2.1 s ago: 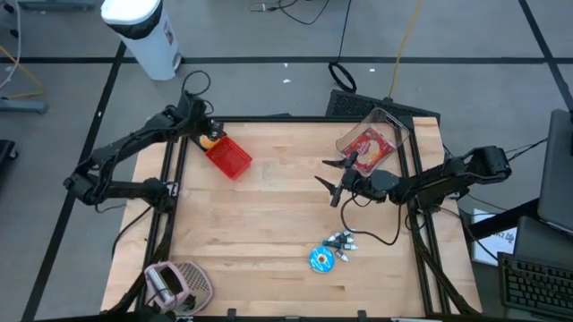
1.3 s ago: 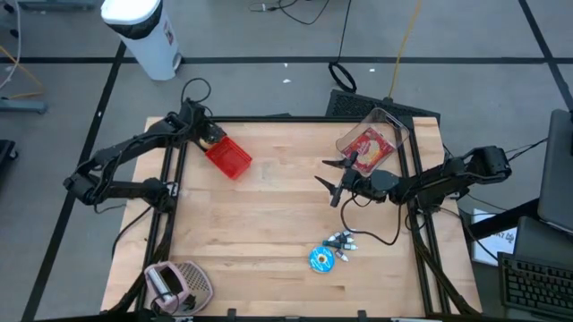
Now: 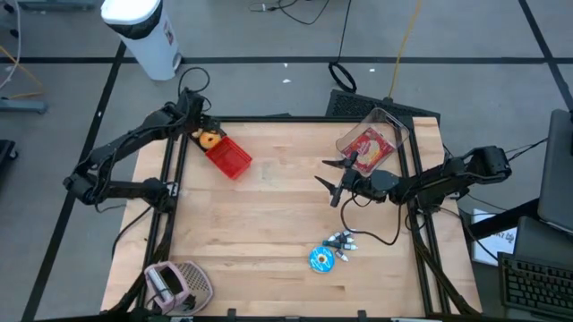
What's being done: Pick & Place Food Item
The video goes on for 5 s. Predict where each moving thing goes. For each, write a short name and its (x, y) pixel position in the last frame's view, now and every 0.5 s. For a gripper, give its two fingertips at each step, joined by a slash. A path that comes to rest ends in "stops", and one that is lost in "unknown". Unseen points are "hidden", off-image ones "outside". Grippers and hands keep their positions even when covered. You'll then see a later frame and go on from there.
robot's left gripper: (198, 119)/(209, 121) (211, 113)/(222, 117) (203, 130)/(214, 130) (198, 127)/(209, 126) (213, 135)/(223, 135) (216, 126)/(227, 127) (245, 131)/(253, 135) (261, 142)/(269, 147) (263, 146)/(271, 152) stops
robot's right gripper: (315, 175)/(321, 161) (315, 175)/(321, 161) (315, 175)/(321, 161) (315, 175)/(321, 161) (315, 175)/(321, 161) (314, 176)/(320, 163) (321, 234)/(319, 219) (321, 257)/(318, 242) (319, 255)/(317, 244) (312, 245)/(311, 242) (317, 258)/(313, 242)

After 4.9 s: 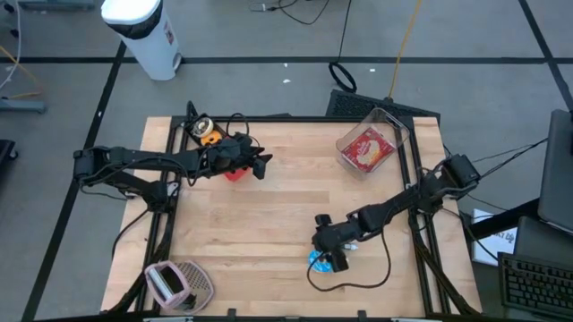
blue spool: (321, 259) (321, 259) (319, 257) (307, 220) (314, 187) (321, 164) (310, 162) (306, 163) (303, 165) (303, 165) (283, 143)
robot's left gripper: (264, 149)/(272, 155) (264, 149)/(272, 155) (264, 149)/(272, 155) (266, 152)/(273, 159) (261, 148)/(268, 157) (252, 138)/(260, 147) (276, 154)/(280, 162) (294, 160)/(299, 169) (295, 160)/(300, 169) (296, 163)/(297, 165) (276, 144)/(276, 144)
robot's right gripper: (316, 258)/(312, 244) (319, 258)/(315, 243) (317, 252)/(315, 246) (303, 215)/(303, 214) (319, 182)/(319, 181) (324, 158)/(325, 157) (311, 155)/(311, 154) (305, 158)/(305, 157) (305, 160)/(305, 158) (304, 162)/(305, 159) (303, 168)/(308, 154)

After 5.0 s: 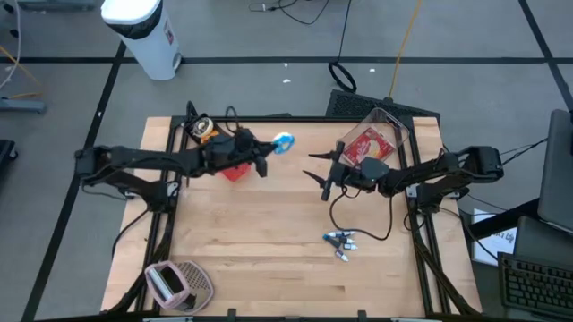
blue spool: (283, 143) (246, 131) (221, 128) (213, 132) (213, 134) (213, 134) (213, 134) (213, 134) (210, 133) stops
robot's left gripper: (276, 144)/(276, 144) (235, 130)/(235, 131) (216, 128)/(217, 128) (208, 132)/(208, 132) (208, 135)/(209, 135) (206, 135)/(211, 136) (205, 135)/(212, 135) (205, 132)/(212, 132) (202, 132)/(208, 133) (200, 133)/(202, 133) (200, 134)/(202, 135)

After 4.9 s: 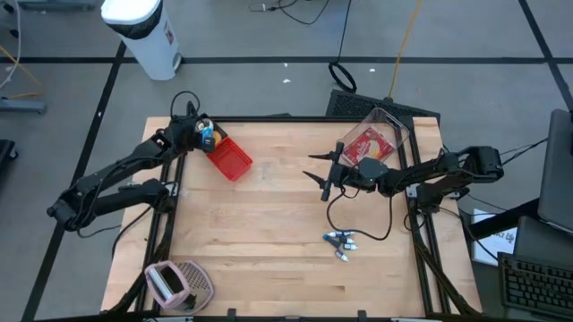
robot's left gripper: (200, 134)/(202, 135) (194, 134)/(204, 137) (187, 129)/(195, 132) (189, 124)/(198, 126) (224, 133)/(229, 138) (224, 175)/(224, 184) stops
robot's right gripper: (303, 169)/(307, 155) (303, 169)/(307, 155) (303, 169)/(307, 156) (303, 169)/(307, 155) (303, 170)/(307, 156) (303, 171)/(307, 157) (303, 171)/(307, 157) (317, 205)/(317, 191) (349, 235)/(347, 222) (351, 237)/(348, 224) (352, 235)/(350, 227)

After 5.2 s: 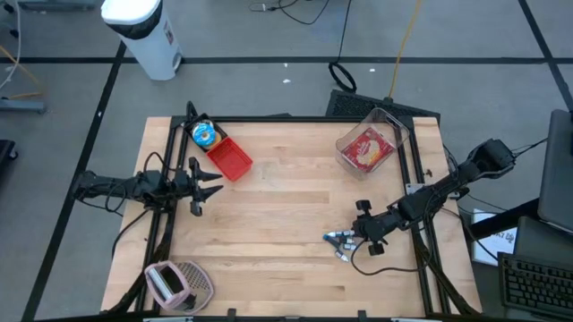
small gray tube with white cap: (349, 233) (335, 219) (313, 196) (294, 191) (288, 186) (285, 183) (284, 182) (284, 182) (269, 169) hidden hidden
robot's left gripper: (223, 177)/(223, 186) (222, 176)/(222, 185) (221, 178)/(220, 186) (233, 171)/(235, 177) (266, 179)/(272, 191) (279, 173)/(288, 187) (279, 172)/(287, 185) (284, 177)/(287, 181) (277, 165)/(279, 169) (235, 152)/(238, 154) (225, 154)/(228, 155)
robot's right gripper: (352, 234)/(351, 230) (338, 220)/(337, 217) (315, 196)/(315, 193) (293, 189)/(293, 187) (287, 182)/(287, 180) (287, 185)/(287, 182) (285, 182)/(286, 179) (285, 182)/(286, 179) (286, 182)/(287, 175) (295, 180)/(297, 169) (294, 179)/(297, 168)

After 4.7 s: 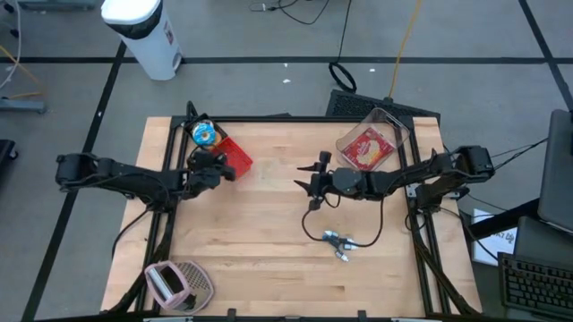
small gray tube with white cap: (350, 247) (350, 247) (350, 247) hidden hidden hidden (348, 247) (348, 246) (334, 226) (311, 193) (302, 181)
robot's left gripper: (223, 155)/(226, 156) (227, 153)/(230, 154) (227, 154)/(232, 155) (228, 155)/(233, 156) (246, 160)/(250, 164) (253, 172)/(256, 183) (253, 172)/(256, 183) (253, 173)/(256, 183) (255, 172)/(259, 181) (288, 173)/(293, 186) (296, 171)/(302, 184)
robot's right gripper: (294, 179)/(297, 168) (294, 178)/(296, 168) (294, 178)/(297, 168) (306, 205)/(307, 194) (337, 237)/(335, 223) (351, 254)/(349, 241) (355, 259)/(353, 249) (354, 256)/(353, 253) (339, 226)/(338, 223) (307, 185)/(308, 182) (301, 177)/(301, 174)

